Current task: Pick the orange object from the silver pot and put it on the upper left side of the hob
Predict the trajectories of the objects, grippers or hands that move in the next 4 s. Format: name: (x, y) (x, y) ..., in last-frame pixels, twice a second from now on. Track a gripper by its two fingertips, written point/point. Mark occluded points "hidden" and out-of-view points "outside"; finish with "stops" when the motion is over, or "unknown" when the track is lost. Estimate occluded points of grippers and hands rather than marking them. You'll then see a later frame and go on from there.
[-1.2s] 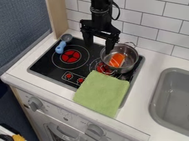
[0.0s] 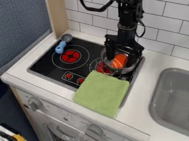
orange salmon sushi toy: (119, 62) (119, 58) (119, 54) (108, 44) (89, 36) (80, 42) (80, 44) (81, 45) (81, 46)
black robot gripper: (110, 60)/(129, 67) (112, 56)/(128, 62) (114, 52)/(128, 56) (105, 42)/(117, 46) (85, 33)/(97, 37) (75, 39)/(87, 43) (79, 42)/(91, 46) (83, 42)/(98, 48) (87, 43)/(104, 50)

